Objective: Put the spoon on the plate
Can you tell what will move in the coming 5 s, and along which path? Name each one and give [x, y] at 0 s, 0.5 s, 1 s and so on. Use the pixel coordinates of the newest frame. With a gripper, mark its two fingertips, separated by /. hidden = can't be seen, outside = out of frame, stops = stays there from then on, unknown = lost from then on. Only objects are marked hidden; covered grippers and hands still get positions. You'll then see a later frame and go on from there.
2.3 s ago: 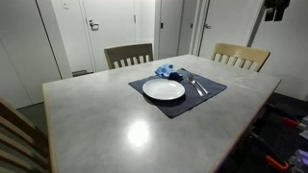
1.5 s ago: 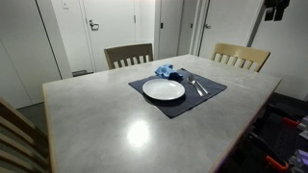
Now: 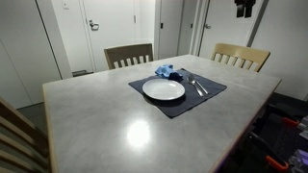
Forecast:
gripper: [247, 17]/[241, 17] [245, 17]/[238, 17] [228, 34]/[215, 35] [216, 58]/[198, 58] [214, 57]/[196, 58] [208, 62]/[190, 62] [205, 69]/[187, 70] [202, 75]/[186, 77] [202, 76]/[186, 78] [204, 79]/[187, 81] [204, 83]/[187, 85]

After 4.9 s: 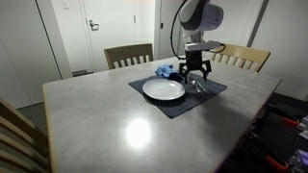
gripper: [204, 82]/[187, 84] [201, 83]/[185, 85] [200, 85]/[184, 86] [200, 86]/[184, 88] [199, 87]/[184, 88] [193, 87]/[184, 87] [190, 87]/[187, 87] [192, 87]/[186, 87] [198, 87]/[185, 88] [201, 88]/[186, 88] [205, 89]/[190, 89]

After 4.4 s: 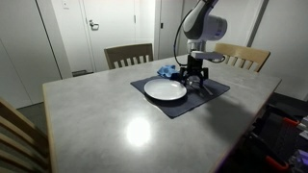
metal spoon: [195, 87] [195, 87] [195, 87] [195, 87] [195, 87] [195, 87] [195, 87] [195, 88] [195, 88] [196, 85] [198, 79]
gripper: [200, 88]/[186, 88] [204, 89]/[189, 89] [205, 88]/[190, 88] [202, 86]/[190, 86] [200, 85]/[189, 85] [200, 85]/[189, 85] [199, 87]/[190, 88] [196, 89]/[194, 89] [196, 89]/[194, 89] [196, 87]/[195, 87] [200, 80]/[198, 80]

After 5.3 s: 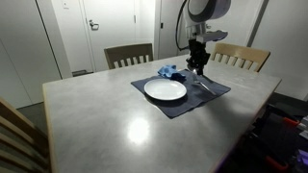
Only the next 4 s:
metal spoon: [201, 75] [197, 74] [193, 76] [186, 78] [181, 79] [182, 79] [182, 80] [180, 83] [178, 85]
gripper: [201, 75]/[199, 75] [195, 72]/[194, 73] [193, 76]/[192, 77] [187, 82]/[187, 82] [181, 80]/[181, 81] [182, 80]/[181, 81] [183, 80]/[182, 81] [180, 84]/[179, 85] [180, 83]/[177, 87]

